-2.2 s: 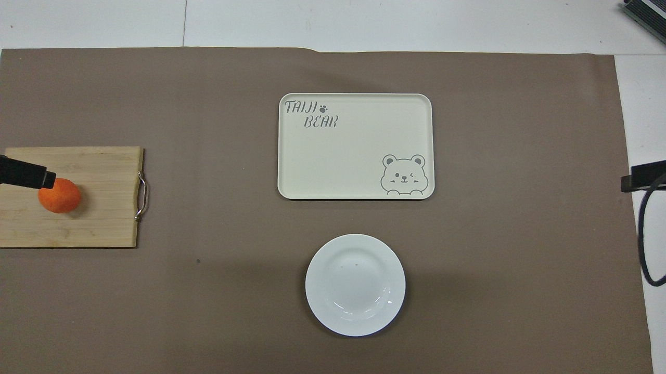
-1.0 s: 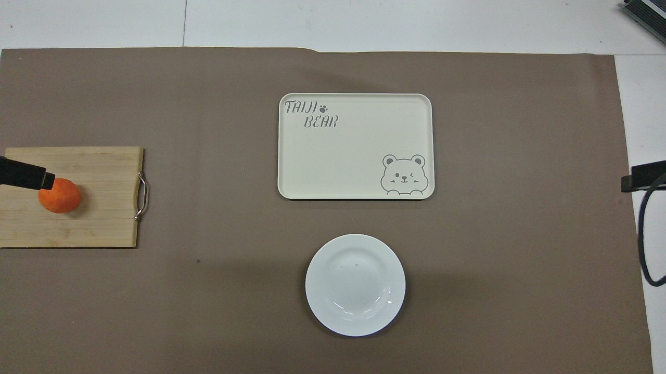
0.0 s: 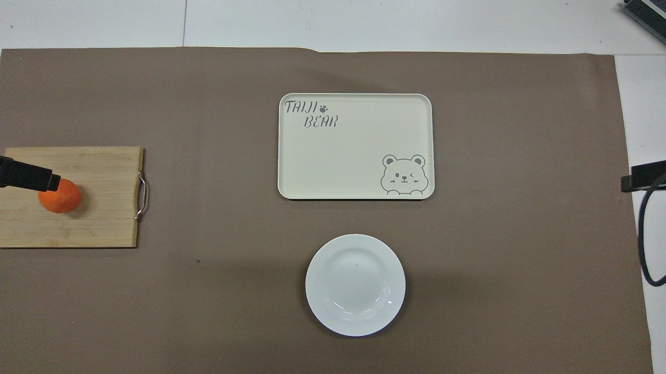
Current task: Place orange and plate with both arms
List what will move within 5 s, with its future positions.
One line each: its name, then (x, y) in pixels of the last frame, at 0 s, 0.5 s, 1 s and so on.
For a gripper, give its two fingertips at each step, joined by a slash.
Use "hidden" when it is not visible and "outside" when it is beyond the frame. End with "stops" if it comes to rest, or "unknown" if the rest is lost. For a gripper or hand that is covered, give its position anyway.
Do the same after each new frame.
orange: (59, 195) (59, 195) (59, 195) (59, 195) (59, 195) (60, 195) (61, 195) (64, 195) (91, 192) (167, 213) (253, 243)
robot's left gripper: (51, 181)/outside (51, 181)/outside (38, 180)/outside (43, 174)/outside (50, 183)/(4, 175) (66, 192)/(25, 187) (74, 191)/(35, 190) (78, 191)/(43, 192) (103, 188)/(69, 184) (182, 214)/(151, 201) (283, 249)/(251, 236)

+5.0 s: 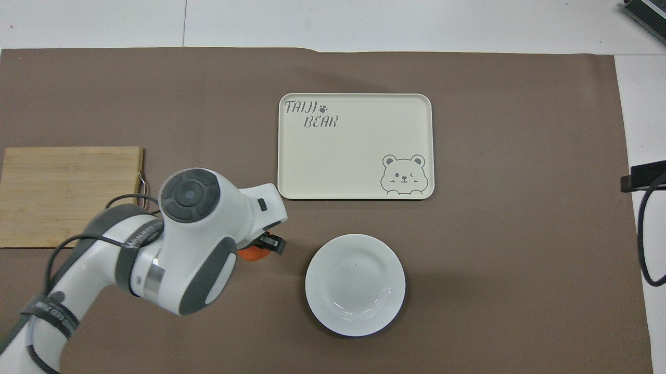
orange: (253, 243) hidden hidden (356, 290) stops
robot's left gripper: (273, 245)/(240, 232) (363, 294)/(330, 279) (378, 295)/(346, 281) (371, 263)/(332, 251) (302, 205)/(255, 195) (178, 159)/(123, 143) (70, 175)/(11, 159) (41, 183)/outside (43, 201)/outside (38, 201)/outside (36, 200)/outside
robot's right gripper: outside/(627, 184) outside/(627, 184) outside/(627, 184) outside/(627, 184) outside/(627, 187) outside/(609, 192) (599, 200)/(553, 205) (531, 212)/(496, 211) (485, 225)/(457, 223) (445, 236)/(423, 232) (426, 247)/(407, 244)

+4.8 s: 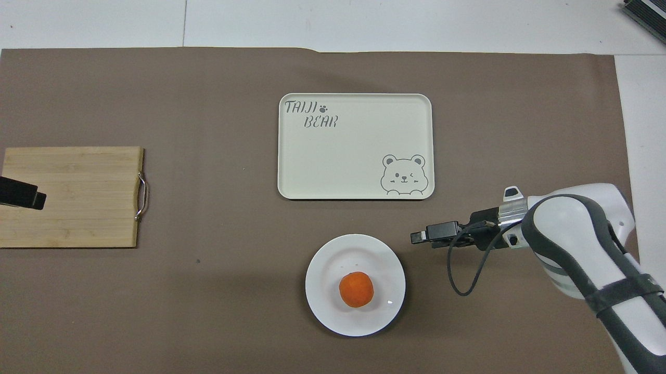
orange: (356, 290) (356, 290) (356, 290) (356, 290) (354, 289) (347, 287) (337, 273) (327, 257) (320, 250) (330, 238) (339, 185)
white round plate: (355, 285) (355, 285) (355, 285) (355, 285) (352, 285) (347, 286) (345, 283) (342, 275) (342, 257) (348, 226) (358, 188)
robot's right gripper: (431, 242)/(413, 238) (413, 257)/(394, 255) (404, 272)/(384, 270) (401, 278)/(384, 277) (394, 280)/(385, 279) (390, 280)/(387, 280) (386, 279)/(385, 279) (383, 270)/(382, 270) (381, 256)/(380, 256) (390, 229)/(389, 229) (404, 192)/(403, 191)

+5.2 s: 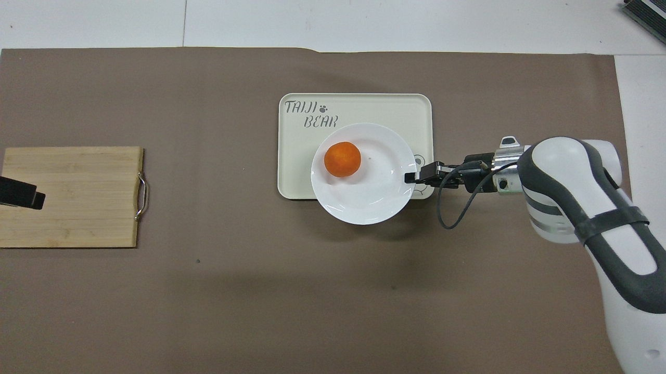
orange: (342, 159) (343, 143) (336, 141) (329, 137) (328, 145) (336, 152) stops
white round plate: (363, 173) (365, 151) (359, 141) (352, 142) (350, 143) (356, 148) stops
robot's right gripper: (407, 179)/(406, 178) (408, 159)/(408, 159) (397, 147)/(396, 146) (392, 149)/(391, 149) (388, 150)/(387, 150) (402, 155)/(393, 151) (433, 151)/(408, 151) (473, 146)/(440, 151) (510, 157)/(469, 159) (569, 181)/(522, 173) (609, 194)/(560, 182)

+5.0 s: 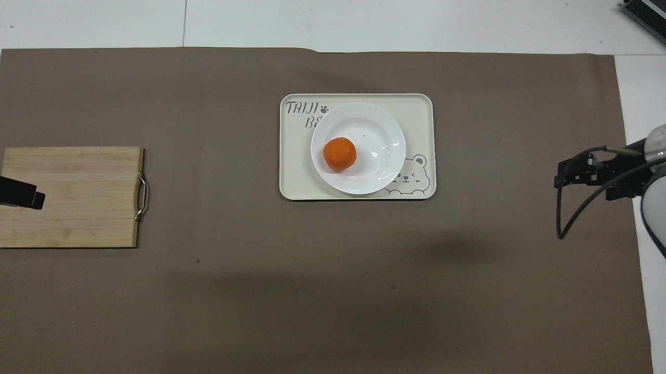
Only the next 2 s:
robot's right gripper: (606, 194)/(557, 183) (638, 190)/(584, 178) outside/(620, 183) stops

